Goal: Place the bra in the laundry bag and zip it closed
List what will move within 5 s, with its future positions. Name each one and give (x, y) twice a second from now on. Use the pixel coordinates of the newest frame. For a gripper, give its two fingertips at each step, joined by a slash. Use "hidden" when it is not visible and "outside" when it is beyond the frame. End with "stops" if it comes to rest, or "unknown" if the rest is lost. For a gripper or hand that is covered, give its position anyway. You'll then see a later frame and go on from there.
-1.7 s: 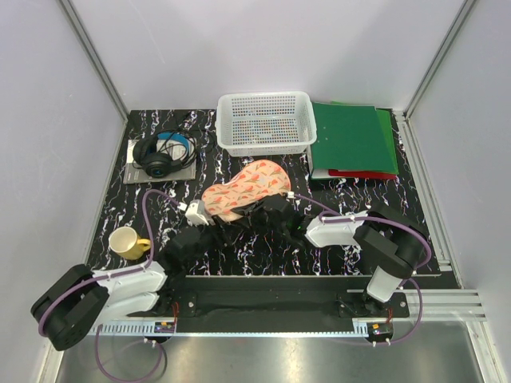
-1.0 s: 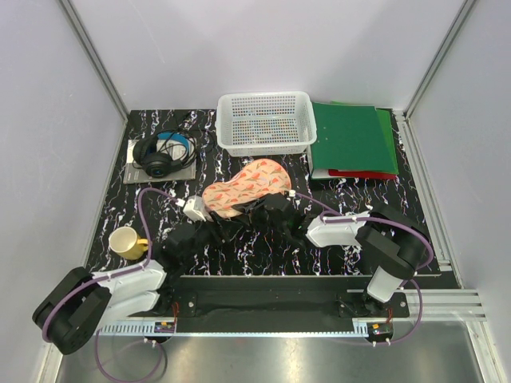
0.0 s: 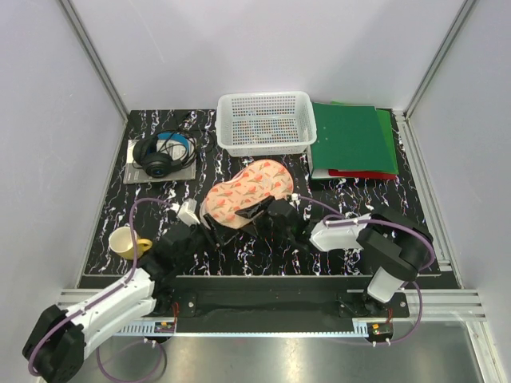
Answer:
peach floral laundry bag: (248, 193) (248, 199) (247, 200) (246, 196) (254, 196) (268, 198) (277, 201) (280, 202) (278, 201) stops
robot's left gripper: (226, 234)/(236, 230) (206, 234)/(222, 223) (197, 227)/(213, 214) (208, 214)/(210, 212) (220, 213)/(220, 212) (234, 214)/(235, 214) (238, 215)/(238, 215) (240, 217)/(240, 217) (232, 216)/(241, 211) (229, 228)/(239, 228) (246, 231)/(256, 233)
robot's right gripper: (237, 212)/(243, 226) (268, 230)/(283, 242) (278, 186)/(296, 191) (277, 192)/(295, 195) (282, 202)/(300, 210) (262, 211)/(278, 219) (260, 233)/(276, 243) (255, 220)/(264, 229) (260, 225)/(260, 226) (256, 217)/(257, 218) (255, 216)/(255, 218)

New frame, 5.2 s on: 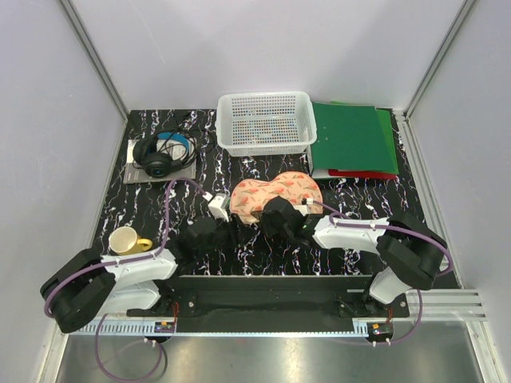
peach floral laundry bag: (277, 197) (279, 196) (285, 200) (275, 204) (249, 201) (252, 203) (255, 207) (250, 206) (256, 207) (257, 212) (254, 216)
robot's left gripper: (247, 229)/(256, 231) (254, 222)/(256, 223) (251, 227)/(251, 227) (251, 241)/(251, 241) (258, 252)/(258, 252) (264, 254)/(264, 254) (236, 244)/(236, 244) (255, 249)/(255, 249) (267, 250)/(267, 250) (241, 234)/(241, 234) (245, 242)/(245, 242)
robot's right gripper: (253, 214)/(254, 216) (254, 213)/(255, 215) (261, 219)/(261, 221) (267, 227)/(269, 228) (255, 236)/(270, 243) (261, 244)/(261, 244) (271, 240)/(271, 240) (265, 239)/(277, 251) (269, 240)/(274, 248) (280, 239)/(280, 239) (270, 216)/(280, 223)

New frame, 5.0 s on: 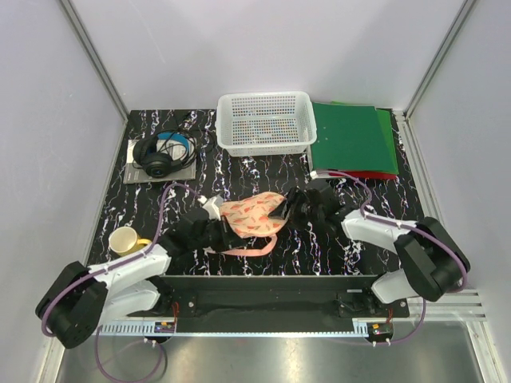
peach floral laundry bag: (254, 216) (261, 217) (263, 217) (259, 215) (260, 215) (259, 212) (254, 211) (261, 219) (270, 223) (259, 218) (238, 206)
robot's left gripper: (245, 242)/(245, 242) (255, 246)/(255, 246) (260, 247)/(260, 247) (259, 246)/(259, 246) (261, 246)/(261, 246) (252, 244)/(252, 244) (234, 247)/(234, 247) (249, 248)/(249, 248) (248, 240)/(248, 240) (243, 246)/(243, 246) (243, 251)/(243, 251)
robot's right gripper: (270, 216)/(280, 223) (282, 230)/(298, 243) (265, 237)/(271, 244) (260, 231)/(267, 240) (256, 228)/(266, 241) (268, 225)/(268, 225) (254, 209)/(260, 212) (265, 225)/(280, 234) (270, 246)/(287, 257) (259, 213)/(278, 222) (249, 225)/(273, 226)

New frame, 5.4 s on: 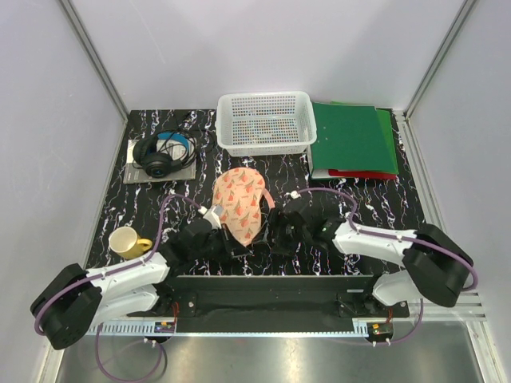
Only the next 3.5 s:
peach floral laundry bag: (240, 205) (240, 204) (247, 200) (229, 204) (230, 204) (233, 203) (236, 206) (236, 207)
robot's left gripper: (249, 251)/(249, 251) (251, 250)/(251, 250) (229, 241)/(229, 241) (239, 249)/(239, 249) (254, 247)/(254, 247) (232, 240)/(232, 240) (222, 241)/(232, 240) (227, 245)/(246, 255)
robot's right gripper: (253, 241)/(270, 249) (242, 239)/(246, 242) (261, 230)/(261, 230) (250, 222)/(263, 229) (252, 231)/(262, 239) (257, 230)/(257, 230) (269, 224)/(291, 233) (284, 255)/(308, 255)

